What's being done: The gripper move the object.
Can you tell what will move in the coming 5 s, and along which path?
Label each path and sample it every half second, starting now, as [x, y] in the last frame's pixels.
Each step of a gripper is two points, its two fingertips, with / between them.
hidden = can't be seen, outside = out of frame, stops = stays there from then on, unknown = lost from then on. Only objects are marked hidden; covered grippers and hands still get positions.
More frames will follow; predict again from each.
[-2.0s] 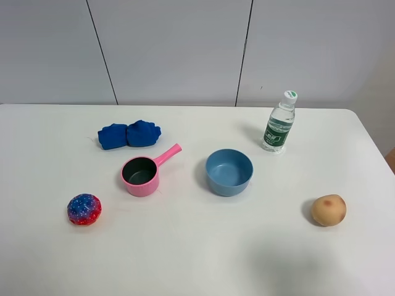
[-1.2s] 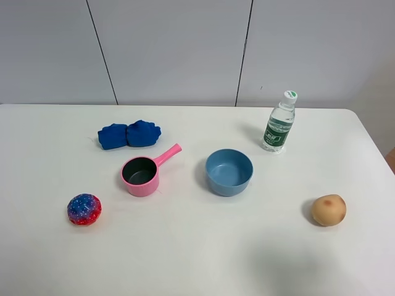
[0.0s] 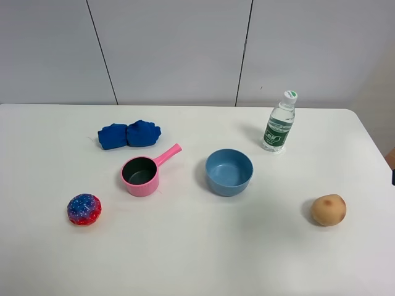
tan potato: [328, 210] [328, 210] [328, 210] [328, 210] [328, 210] [328, 210] [328, 210] [331, 212] [317, 188] [286, 148] [246, 131]
black robot gripper: outside outside [354, 187]/[394, 195] [334, 192]/[390, 200] [320, 200]/[375, 206] [314, 207]/[364, 211] [309, 212]/[354, 216] [319, 210]/[335, 216] [307, 184]/[310, 192] [276, 145]/[279, 153] [239, 131]/[243, 145]

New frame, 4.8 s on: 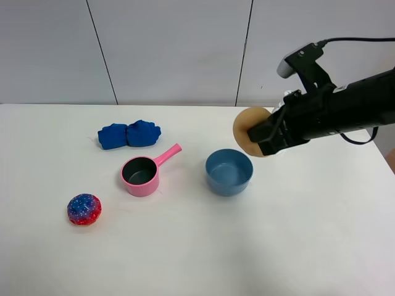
tan potato: [256, 131] [231, 131] [194, 140] [158, 150] [143, 154] [142, 155] [137, 173] stops
black robot gripper: [248, 130]/[251, 138] [226, 133]/[230, 154] [189, 142]/[191, 162] [152, 151]/[152, 169] [137, 156]/[137, 172] [136, 157]/[135, 173] [136, 172]/[120, 171] [137, 152]/[116, 153] [181, 126]/[159, 126] [263, 114]/[242, 117] [344, 103]/[326, 107]

